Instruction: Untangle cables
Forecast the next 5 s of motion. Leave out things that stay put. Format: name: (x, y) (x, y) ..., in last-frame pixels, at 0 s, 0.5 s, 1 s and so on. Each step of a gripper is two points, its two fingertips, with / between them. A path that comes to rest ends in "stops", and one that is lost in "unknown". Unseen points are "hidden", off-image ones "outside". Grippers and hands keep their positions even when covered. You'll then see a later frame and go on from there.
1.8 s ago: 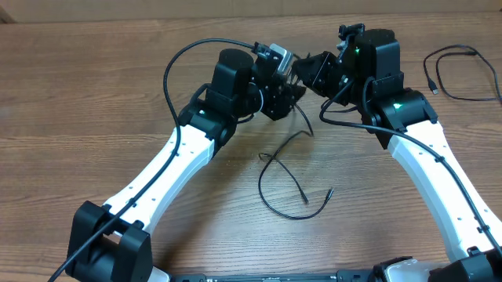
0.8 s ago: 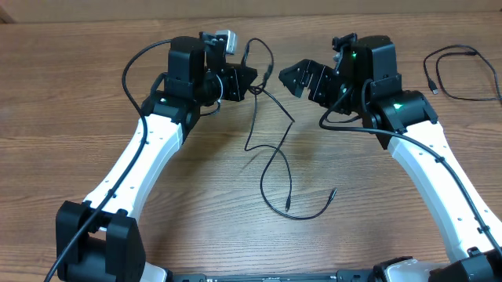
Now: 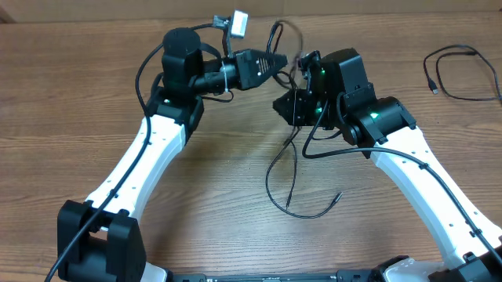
black cable with silver tip: (289, 141) (289, 135) (289, 138) (289, 141) (294, 143) (303, 145) (306, 146) (310, 147) (311, 146) (307, 146) (302, 151)
black cable with USB plug: (289, 106) (276, 100) (273, 111) (266, 121) (268, 128) (281, 132) (282, 133) (284, 134) (289, 136) (300, 140) (303, 141)
robot's left gripper: (284, 61)/(284, 61) (235, 75)/(235, 75) (234, 76)/(234, 76) (192, 122)/(192, 122) (150, 134)/(187, 124) (210, 94)/(238, 96) (253, 95)/(276, 103) (252, 97)/(275, 104) (252, 98)/(275, 104) (252, 99)/(275, 105) (257, 102)/(281, 108)
robot's right gripper: (277, 105)/(281, 105) (304, 97)/(304, 97) (313, 95)/(313, 95) (311, 95)/(311, 95) (312, 94)/(313, 94) (313, 94)/(313, 94) (295, 90)/(320, 95) (318, 81)/(324, 83) (327, 78)/(327, 78) (312, 98)/(312, 98) (298, 93)/(298, 93)

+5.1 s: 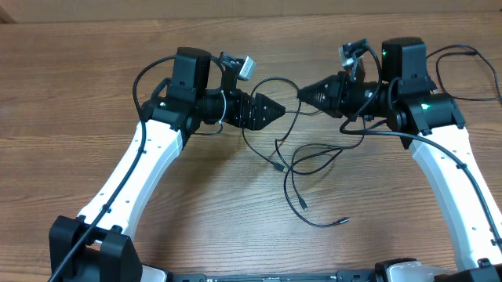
black cable with silver tip: (301, 152) (301, 151) (301, 151) (301, 150) (285, 120) (268, 90) (302, 63) (420, 102) (417, 112) stops
robot's left gripper: (259, 104)/(283, 110) (208, 110)/(241, 99) (191, 117)/(226, 105) (190, 119)/(225, 107) (190, 120)/(225, 107) (190, 120)/(225, 107) (190, 121)/(225, 108) (190, 121)/(225, 108) (192, 121)/(226, 109) (243, 118)/(275, 128) (269, 129)/(295, 153)
robot's right gripper: (301, 96)/(301, 96) (298, 132)/(329, 129) (271, 161)/(302, 151) (286, 158)/(286, 158) (259, 126)/(259, 126) (263, 27)/(263, 27) outside (452, 32)/(452, 32) (447, 61)/(447, 61) (447, 54)/(447, 54) (447, 55)/(447, 55)

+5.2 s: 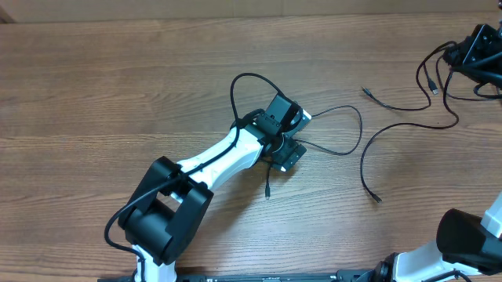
black cable with silver tip: (416, 115) (416, 116) (416, 116) (419, 119) (437, 134) (446, 140) (453, 143) stops
black cable with USB plug: (299, 139) (296, 138) (254, 130) (224, 126) stops
robot's left gripper: (271, 129)/(296, 153) (280, 144)/(281, 144) (226, 134)/(226, 134) (184, 137)/(218, 134) (183, 123)/(219, 121) (200, 117)/(235, 118) (235, 123)/(264, 131) (238, 124)/(267, 133) (238, 117)/(267, 127) (162, 105)/(207, 105) (128, 109)/(172, 110)
robot's right gripper: (447, 55)/(447, 55) (447, 56)/(447, 56) (447, 56)/(447, 56) (458, 60)/(458, 60) outside outside outside outside outside (413, 43)/(451, 57) (309, 66)/(347, 61)

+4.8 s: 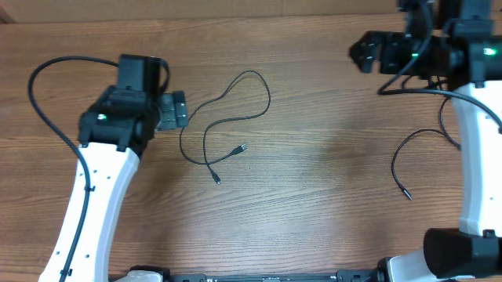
black cable with USB plug: (223, 126) (223, 126) (223, 126) (223, 126) (223, 126) (229, 129) (274, 124) (328, 118) (400, 118) (392, 136) (412, 154)
robot's right gripper: (347, 54)/(387, 54) (265, 81)/(300, 70) (249, 84)/(280, 72) (247, 80)/(273, 69) (254, 82)/(267, 77) (274, 91)/(274, 91) (322, 87)/(322, 87) (398, 108)/(398, 108) (469, 102)/(469, 102) (445, 142)/(445, 142) (473, 187)/(473, 187)

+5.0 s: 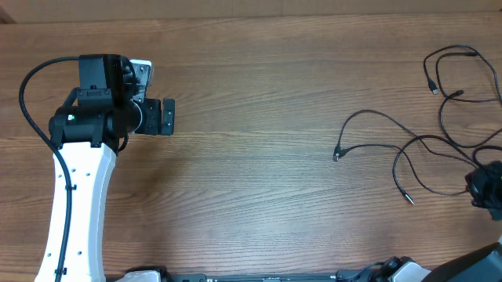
black cable with USB plug: (412, 154) (435, 155) (444, 158) (452, 162) (460, 164) (466, 167) stops
robot's right gripper: (473, 187)/(473, 187) outside outside outside outside outside outside (480, 109)/(500, 140) (312, 117)/(347, 122) (310, 133)/(348, 134) (315, 111)/(356, 113)

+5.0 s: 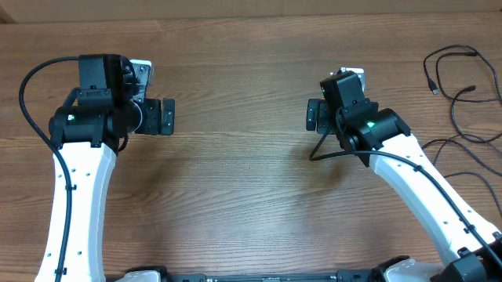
robot's left gripper: (130, 109)/(173, 113) (130, 109)/(173, 113) (130, 109)/(173, 113) (130, 109)/(173, 113) (130, 109)/(173, 113) (130, 109)/(173, 113) (130, 109)/(173, 113) (124, 108)/(169, 113) (151, 106)/(196, 126) (163, 148)/(205, 168) (151, 161)/(192, 170)

